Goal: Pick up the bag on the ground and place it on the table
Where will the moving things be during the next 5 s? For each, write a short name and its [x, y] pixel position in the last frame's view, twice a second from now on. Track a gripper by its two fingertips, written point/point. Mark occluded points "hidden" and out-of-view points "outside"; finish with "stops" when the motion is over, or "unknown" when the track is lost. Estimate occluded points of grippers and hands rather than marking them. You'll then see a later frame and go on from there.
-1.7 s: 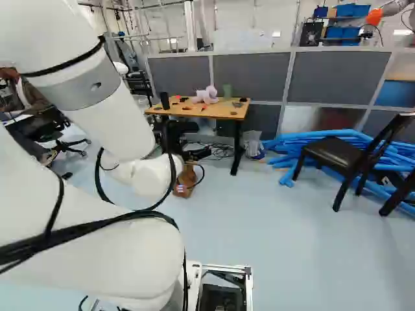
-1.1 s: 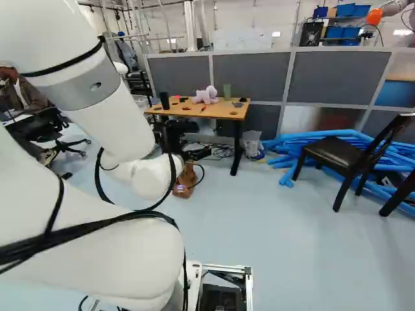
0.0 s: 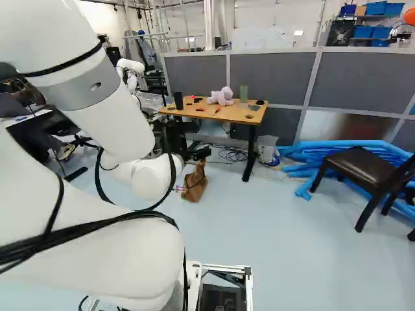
brown paper bag: [195, 183] [194, 188] [192, 194] [194, 201] [201, 208] [205, 216] [204, 222] stops
black two-finger gripper: [210, 152]/[192, 150] [210, 152]/[192, 150] [210, 152]/[192, 150] [210, 152]/[192, 150] [210, 152]/[192, 150] [210, 152]/[192, 150] [210, 151]/[192, 148] [212, 147]/[194, 144] [214, 145]/[196, 142] [215, 146]/[198, 143] [216, 149]/[199, 146]

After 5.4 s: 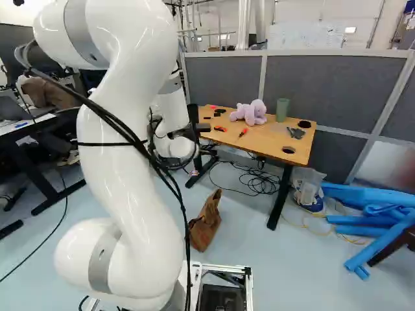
black two-finger gripper: [217, 153]/[200, 150] [217, 158]/[201, 155] [218, 164]/[202, 161] [218, 172]/[203, 168] [218, 180]/[204, 176] [218, 187]/[204, 184] [218, 195]/[204, 191] [218, 201]/[204, 197] [217, 207]/[204, 203] [216, 210]/[204, 206] [213, 210]/[205, 207]

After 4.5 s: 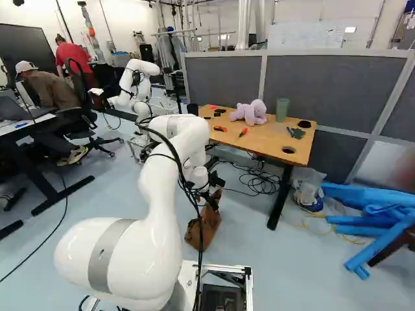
brown paper bag: [204, 224] [204, 224] [204, 224] [204, 223] [205, 223] [206, 220] [205, 216] [204, 212] [203, 208] [203, 205] [203, 201]
black two-finger gripper: [216, 210]/[204, 206] [213, 210]/[205, 207] [211, 210]/[206, 208] [209, 209]/[206, 208] [209, 208]/[206, 207] [208, 205]/[206, 204] [207, 200]/[205, 199] [206, 196]/[204, 195] [205, 192]/[203, 192] [205, 188]/[203, 187] [204, 184]/[202, 183]

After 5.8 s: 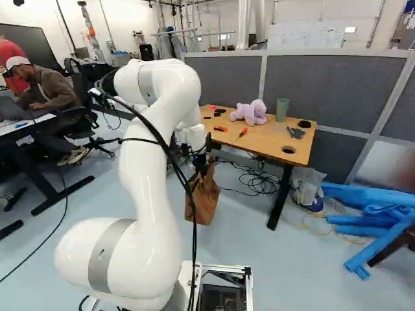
brown paper bag: [202, 196] [202, 191] [201, 187] [200, 185] [198, 181] [197, 176] [196, 171] [195, 165] [193, 161] [192, 156] [190, 151]
black two-finger gripper: [204, 177]/[202, 176] [203, 173]/[201, 172] [202, 168]/[200, 168] [200, 165]/[198, 164] [199, 160]/[197, 159] [198, 155]/[196, 154] [197, 150]/[195, 149] [196, 145]/[195, 144] [195, 140]/[193, 139] [194, 135]/[192, 134] [192, 130]/[191, 129]

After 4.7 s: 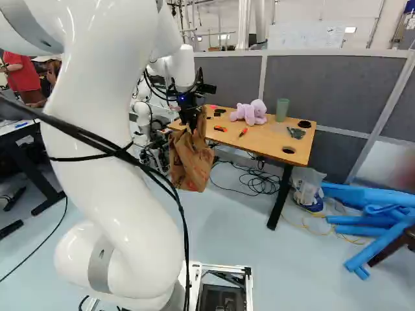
brown paper bag: [191, 154] [189, 150] [187, 146] [184, 141] [182, 135] [179, 128] [176, 124] stops
black two-finger gripper: [193, 133]/[191, 132] [192, 128]/[190, 127] [190, 123]/[188, 122] [188, 117]/[185, 116] [186, 110]/[183, 110] [184, 103]/[182, 102] [182, 99]/[179, 99] stops

